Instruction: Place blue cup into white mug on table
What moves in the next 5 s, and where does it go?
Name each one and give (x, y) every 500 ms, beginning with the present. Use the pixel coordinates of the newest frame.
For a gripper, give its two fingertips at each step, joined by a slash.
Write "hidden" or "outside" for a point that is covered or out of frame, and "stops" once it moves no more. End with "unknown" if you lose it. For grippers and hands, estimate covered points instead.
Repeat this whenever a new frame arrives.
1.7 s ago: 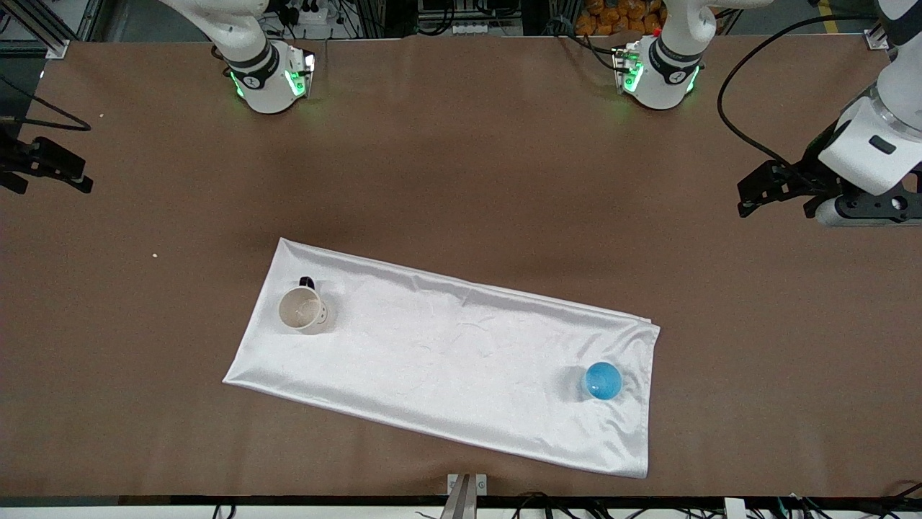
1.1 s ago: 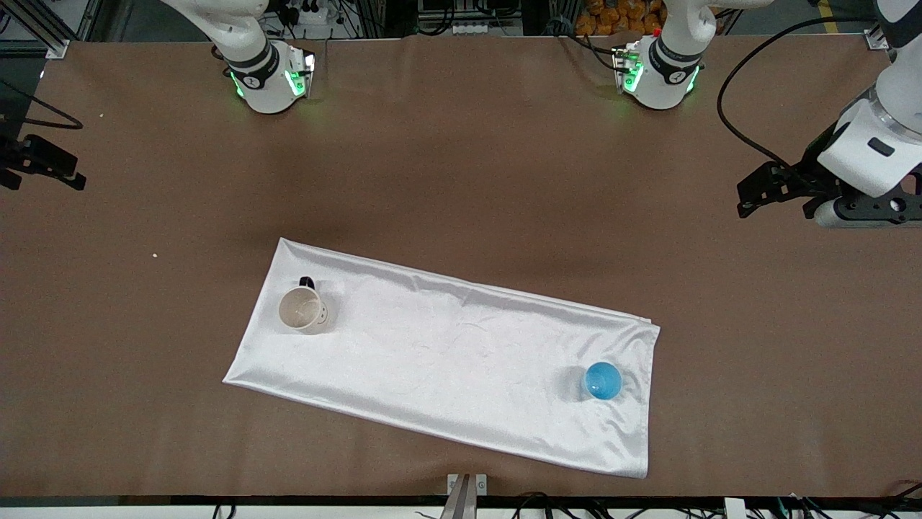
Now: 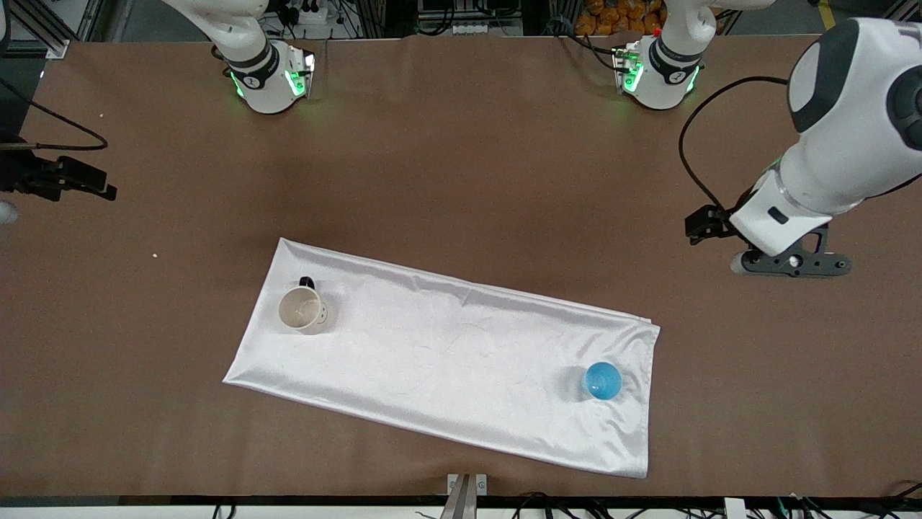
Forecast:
white mug: (303, 308) (303, 308) (303, 308) (303, 308) (303, 308) (303, 308) (303, 308) (304, 311) (315, 310) (360, 290) (400, 269)
robot's left gripper: (693, 241)/(749, 243) (646, 276)/(698, 282) (619, 304)/(668, 312) (597, 325)/(644, 335) (584, 340)/(628, 351) (574, 351)/(617, 364) (567, 360)/(608, 374) (560, 359)/(599, 375) (560, 360)/(598, 376) (571, 367)/(583, 372) (579, 372)/(581, 373)
robot's right gripper: (62, 195)/(113, 195) (116, 210)/(158, 211) (182, 222)/(221, 224) (262, 238)/(300, 243) (287, 258)/(322, 264) (297, 274)/(331, 280) (301, 283)/(335, 290) (311, 290)/(328, 293) (319, 293)/(323, 293) (385, 268)/(388, 268) (404, 255)/(408, 255)

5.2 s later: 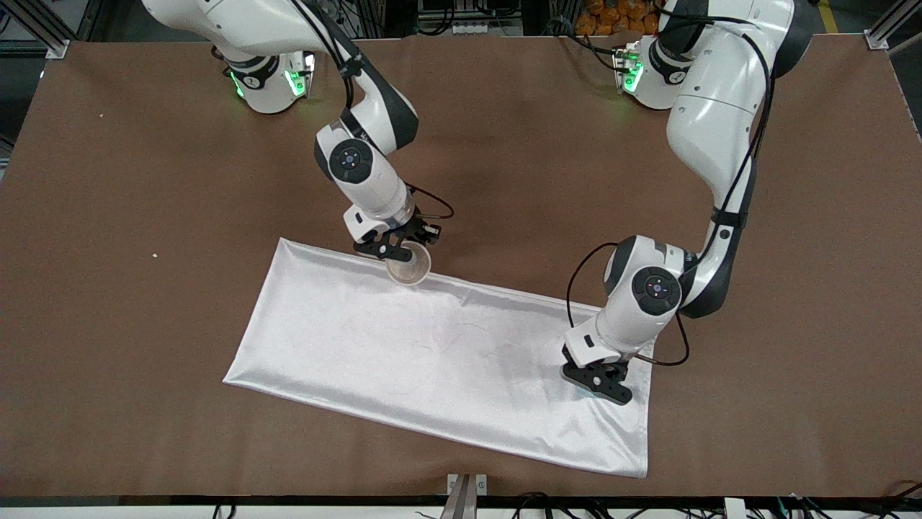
white mug: (409, 262) (436, 247) (459, 224) (459, 216) (456, 218) (455, 219) (455, 219) (455, 219) hidden hidden hidden
blue cup: hidden hidden hidden (643, 310) (631, 293) (613, 283) (595, 277) (561, 264) (512, 241) (484, 226) (471, 218)
robot's left gripper: (579, 375)/(582, 376) (590, 368)/(592, 369) (601, 352)/(604, 353) (611, 315)/(613, 316) (600, 290)/(603, 290) (583, 282)/(586, 282) (571, 280)/(574, 281) (531, 267)/(534, 267) (489, 252)/(491, 252) (451, 222)/(453, 222) (442, 212)/(444, 211)
robot's right gripper: (421, 242)/(424, 243) (453, 230)/(457, 231) (478, 207)/(481, 207) (476, 201)/(489, 204) (466, 194)/(498, 204) (464, 184)/(498, 194) (423, 181)/(461, 190) (341, 240)/(382, 244) (232, 279)/(272, 281) (229, 273)/(267, 274) (196, 232)/(236, 235)

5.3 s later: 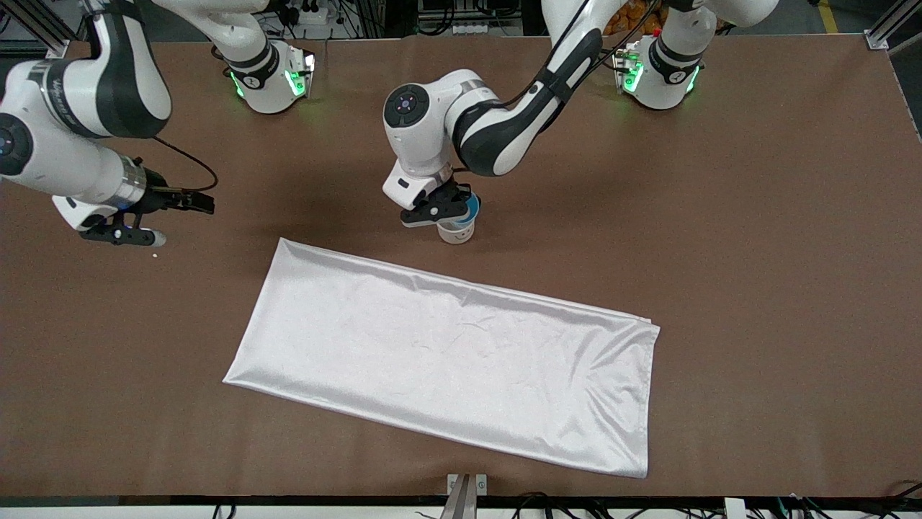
robot's left gripper: (443, 213)/(446, 212) (446, 215)/(449, 215) (439, 217)/(457, 214) (429, 227)/(470, 220) (471, 251)/(519, 242) (528, 247)/(580, 233) (591, 223)/(649, 214) (664, 195)/(726, 192) (706, 191)/(766, 189) (709, 175)/(768, 173) (723, 175)/(781, 174)
robot's right gripper: (167, 205)/(210, 209) (107, 197)/(158, 201) (83, 200)/(138, 202) (64, 197)/(118, 202) (62, 196)/(117, 201) (69, 196)/(124, 200) (69, 196)/(124, 200) (62, 202)/(118, 206) (46, 202)/(104, 206) stops

